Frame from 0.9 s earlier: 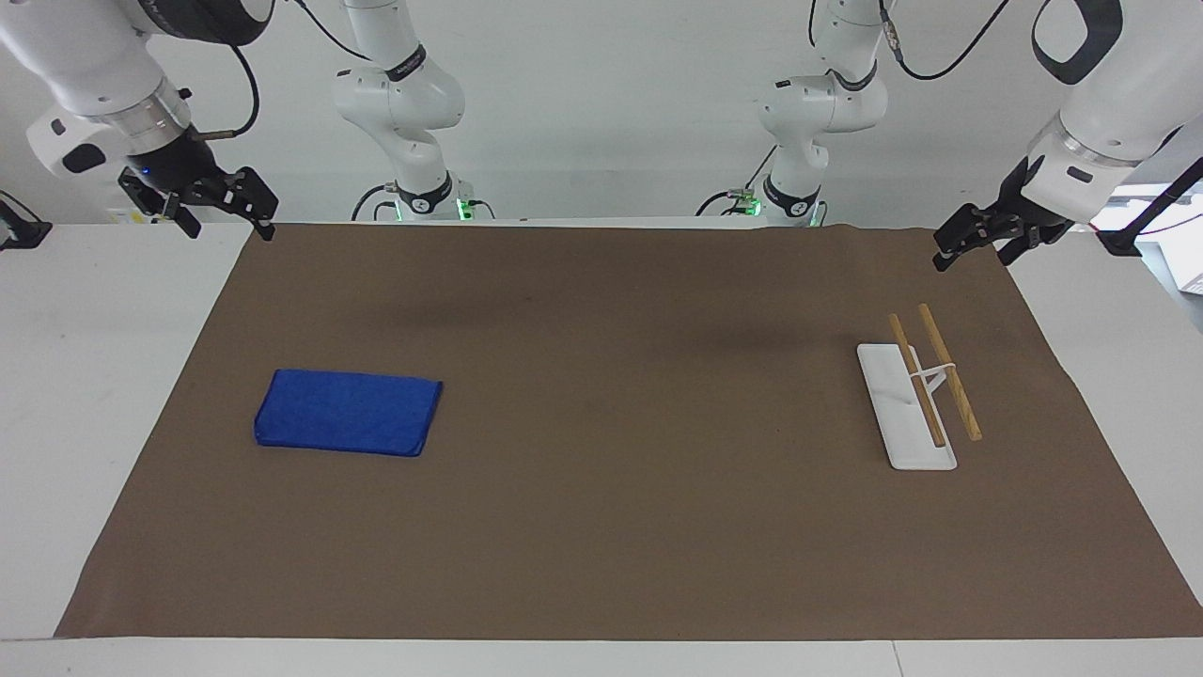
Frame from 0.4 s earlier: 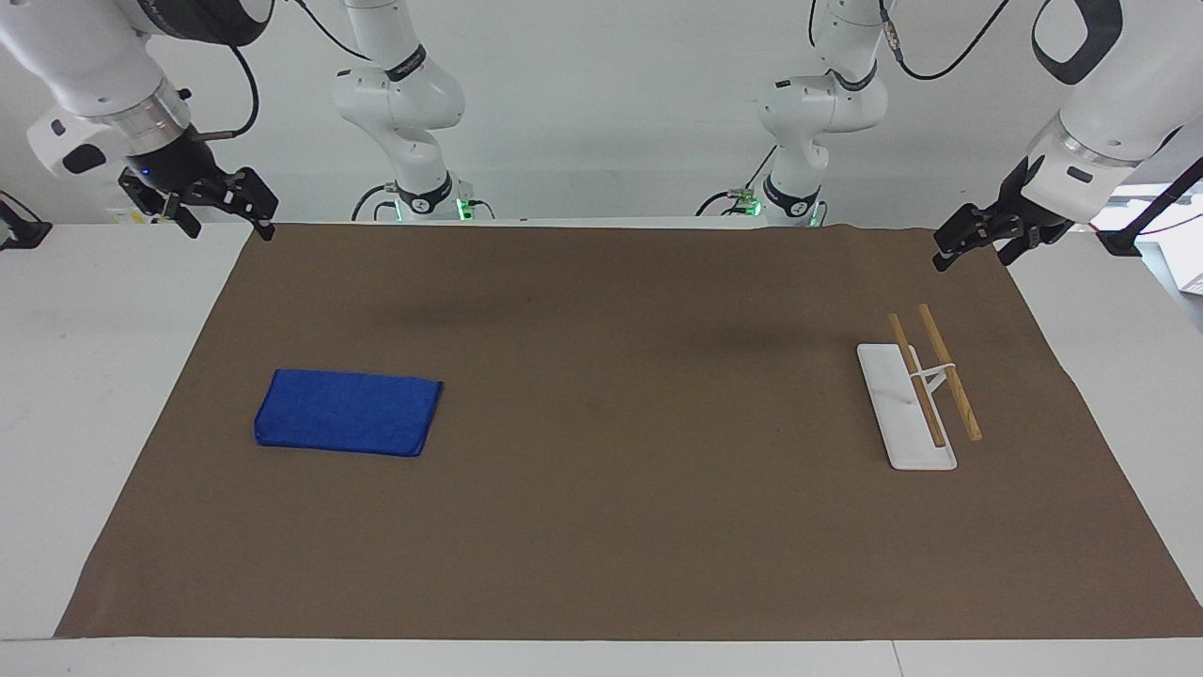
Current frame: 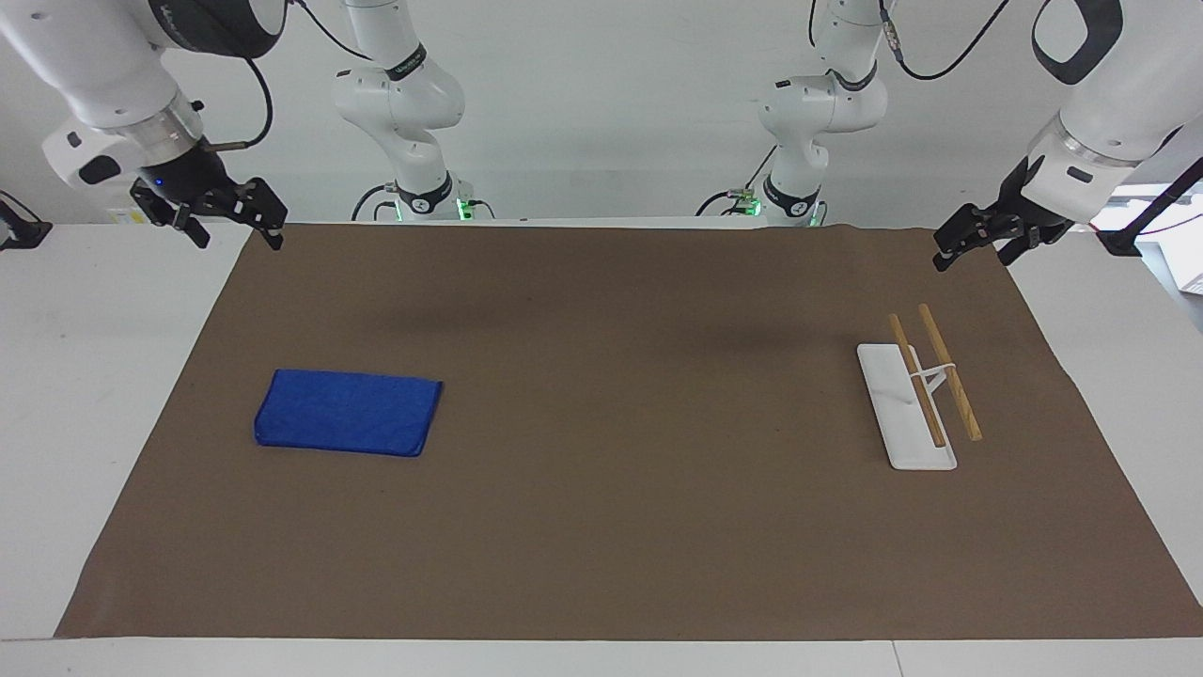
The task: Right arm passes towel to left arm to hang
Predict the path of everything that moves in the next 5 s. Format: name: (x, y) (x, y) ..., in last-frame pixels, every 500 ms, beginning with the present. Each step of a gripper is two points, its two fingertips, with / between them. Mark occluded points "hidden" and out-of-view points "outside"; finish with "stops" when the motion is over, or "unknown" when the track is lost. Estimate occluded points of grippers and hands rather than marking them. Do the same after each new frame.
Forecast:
blue towel: (348, 412) (348, 412) (348, 412) (348, 412) (348, 411) (363, 408) (450, 383) (578, 348) (649, 331) (662, 329) (664, 331)
robot's left gripper: (944, 265)/(1004, 259) (944, 265)/(1004, 259) (944, 265)/(1004, 259) (944, 265)/(1004, 259) (944, 265)/(1004, 259) (944, 265)/(1004, 259) (940, 261)/(1000, 255) (882, 285)/(928, 262) (744, 321)/(759, 281) (717, 334)/(727, 302) (705, 333)/(709, 319)
robot's right gripper: (207, 243)/(276, 245) (276, 353)/(335, 352) (318, 391)/(363, 390) (331, 400)/(366, 399) (340, 400)/(360, 398) (352, 393)/(357, 392) (416, 365)/(421, 364) (565, 319)/(568, 320) (646, 312)/(649, 314) stops

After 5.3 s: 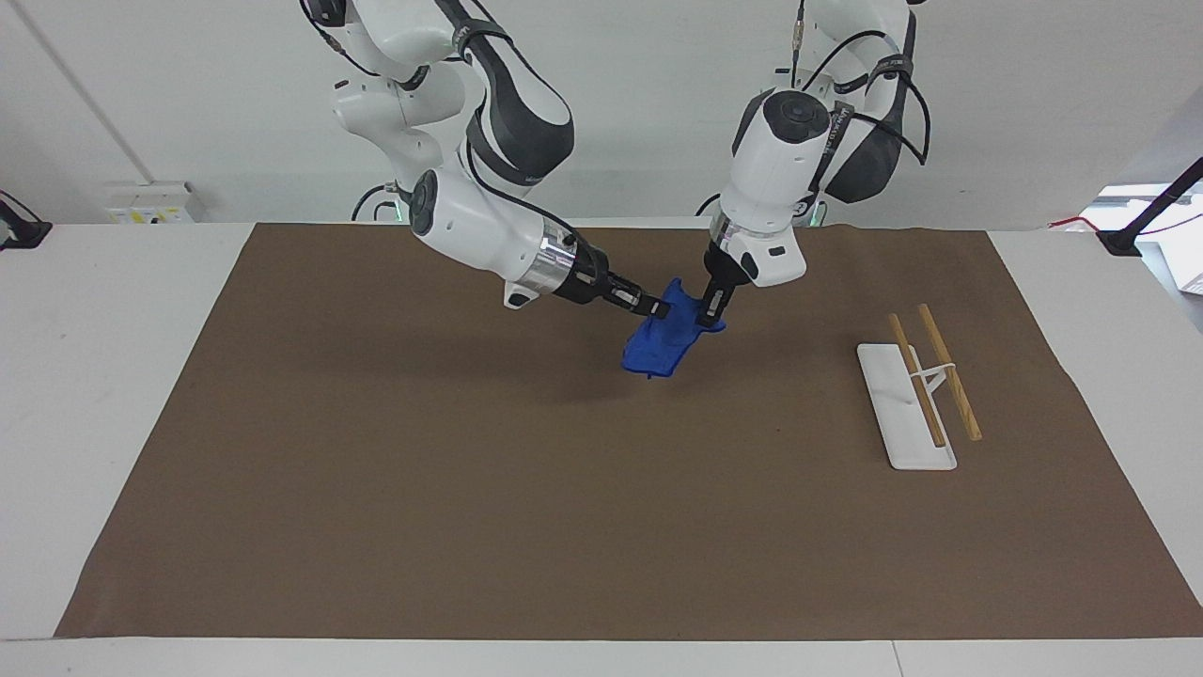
blue towel: (667, 333) (671, 340) (730, 371) (822, 381) (912, 385) (944, 383) (948, 386) (939, 389) (930, 391) stops
robot's left gripper: (706, 326)/(706, 325) (711, 330)/(711, 329) (766, 340)/(766, 339) (896, 355)/(897, 354) (998, 350)/(998, 349) (1046, 351)/(1046, 350) (1042, 356)/(1042, 355) (1036, 362)/(1036, 361) (1040, 369)/(1044, 351) (1012, 388)/(1024, 349) (951, 293)/(1000, 270)
robot's right gripper: (662, 310)/(666, 311) (657, 309)/(669, 315) (531, 348)/(579, 354) (363, 328)/(425, 334) (240, 224)/(311, 232) (237, 225)/(310, 229) (245, 226)/(315, 230) (242, 228)/(313, 232) stops

